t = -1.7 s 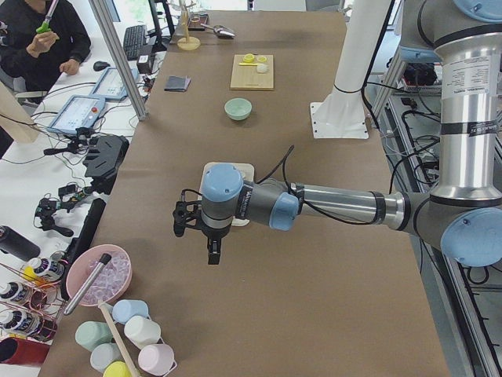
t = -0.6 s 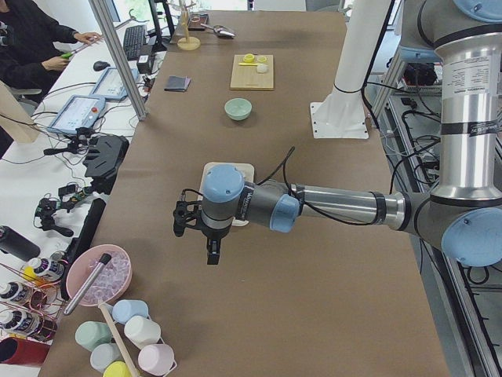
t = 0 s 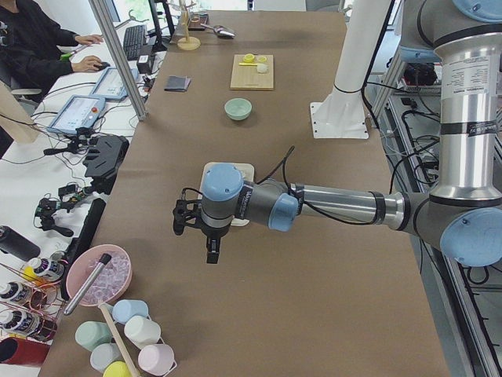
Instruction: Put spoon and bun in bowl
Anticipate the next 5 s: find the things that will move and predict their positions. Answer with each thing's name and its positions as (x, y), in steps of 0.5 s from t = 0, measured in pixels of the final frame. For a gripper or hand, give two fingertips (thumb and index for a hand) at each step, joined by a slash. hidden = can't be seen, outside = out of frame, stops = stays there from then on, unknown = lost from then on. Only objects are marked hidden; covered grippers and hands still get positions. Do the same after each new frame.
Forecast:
hand on the left: (97, 68)/(104, 64) (99, 69)/(105, 64) (98, 70)/(105, 65) (91, 73)/(97, 69) (84, 77)/(89, 72) (77, 70)/(82, 69) (70, 63)/(74, 65) (65, 58)/(69, 62) (80, 51)/(85, 55) (92, 46)/(99, 50) (97, 46)/(105, 50)
hand on the right: (92, 44)/(103, 40) (110, 41)/(122, 34) (119, 39)/(131, 31) (102, 40)/(111, 35) (86, 42)/(91, 40) (85, 42)/(90, 41) (86, 42)/(91, 41) (86, 42)/(92, 42) (92, 46)/(96, 49) (96, 47)/(100, 54) (97, 43)/(104, 49)
robot's left gripper: (211, 259)/(213, 231) (210, 254)/(212, 226) (196, 226)/(205, 201) (194, 199)/(204, 177) (194, 182)/(200, 160) (198, 184)/(203, 165) (209, 179)/(213, 161) (221, 178)/(225, 162) (222, 181)/(225, 168) (222, 181)/(224, 174) (223, 180)/(224, 175)

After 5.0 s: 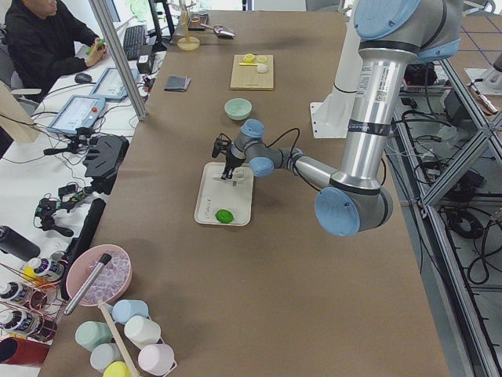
white spoon: (231, 177) (227, 157) (223, 137) (220, 119) (219, 116) (219, 113) (219, 109) (222, 100) (225, 99) (229, 99) (231, 108)
robot's left gripper: (222, 180)/(224, 175) (222, 169)/(223, 167) (215, 140)/(216, 138) (211, 121)/(212, 118) (209, 116)/(210, 113) (211, 115)/(211, 112) (212, 109)/(212, 107) (218, 99)/(218, 96) (224, 97)/(224, 94) (223, 101)/(223, 99) (224, 104)/(224, 98)
robot's right gripper: (244, 11)/(244, 7) (244, 12)/(243, 7) (244, 26)/(244, 21) (248, 50)/(247, 44) (255, 67)/(254, 60) (258, 70)/(257, 63) (259, 71)/(258, 69) (256, 69)/(255, 68) (250, 66)/(250, 66) stops

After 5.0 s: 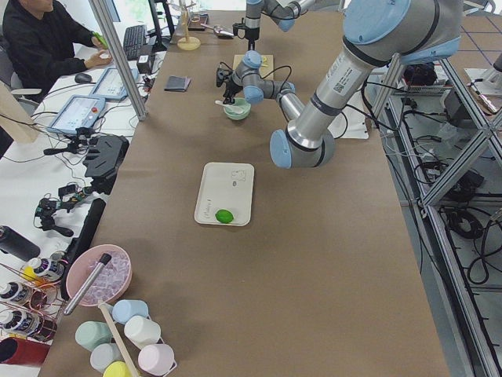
robot's left gripper: (224, 103)/(224, 98) (226, 110)/(228, 95) (202, 127)/(206, 111) (176, 157)/(186, 141) (173, 162)/(184, 146) (169, 168)/(180, 151) (160, 205)/(175, 185) (180, 245)/(190, 219) (198, 253)/(203, 225) (208, 262)/(211, 234) (213, 271)/(215, 242)
robot's right gripper: (249, 64)/(249, 63) (245, 64)/(245, 63) (238, 71)/(238, 71) (234, 94)/(234, 93) (234, 99)/(235, 96) (235, 82)/(235, 74) (237, 47)/(236, 37) (244, 13)/(244, 4) (255, 0)/outside stops

